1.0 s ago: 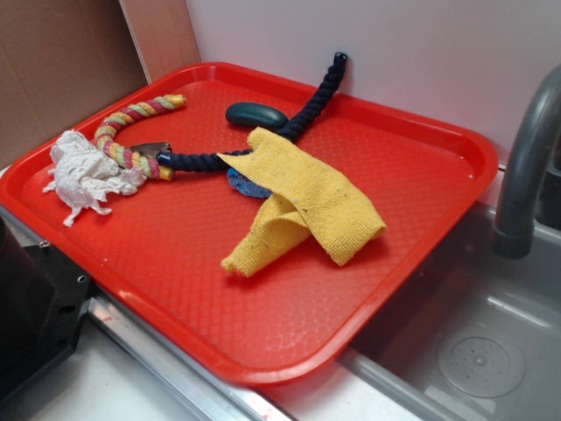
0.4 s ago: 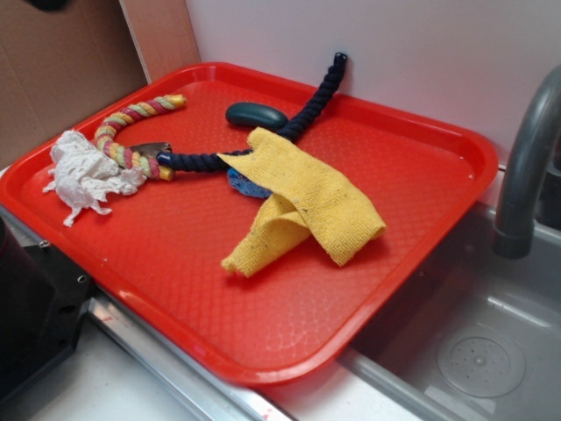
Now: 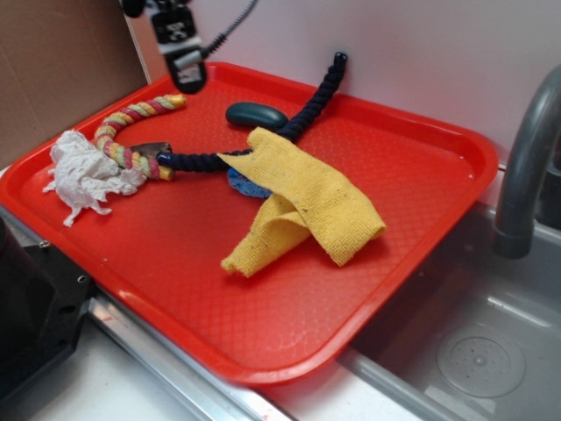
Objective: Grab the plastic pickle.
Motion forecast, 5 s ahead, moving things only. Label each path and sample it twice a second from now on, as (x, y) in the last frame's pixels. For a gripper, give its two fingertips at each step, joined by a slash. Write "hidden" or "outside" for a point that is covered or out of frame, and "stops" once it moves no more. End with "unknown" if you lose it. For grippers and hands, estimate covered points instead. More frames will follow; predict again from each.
dark green plastic pickle: (257, 116) (257, 116) (257, 116) (273, 113) (278, 111) (276, 110) (279, 110) (279, 110) (250, 111) stops
robot's right gripper: (193, 68)/(206, 95) (214, 77)/(223, 102) (225, 92)/(217, 121) (258, 119)/(248, 150) (283, 100)/(272, 133) (279, 58)/(285, 88) (264, 97)/(304, 114) (265, 114)/(319, 122) (235, 132)/(273, 132) (202, 120)/(217, 120) (217, 84)/(235, 90)

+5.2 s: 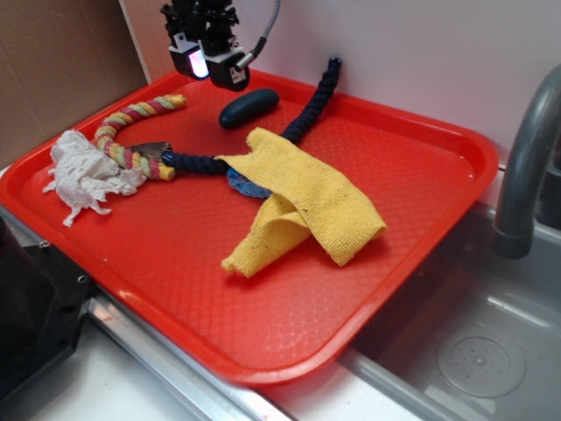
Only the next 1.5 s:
dark green plastic pickle: (249, 108) (249, 107) (248, 105) (206, 38)
robot's right gripper: (215, 89)/(243, 97) (232, 116)/(267, 129) (249, 128)/(273, 139) (208, 60)/(228, 69)

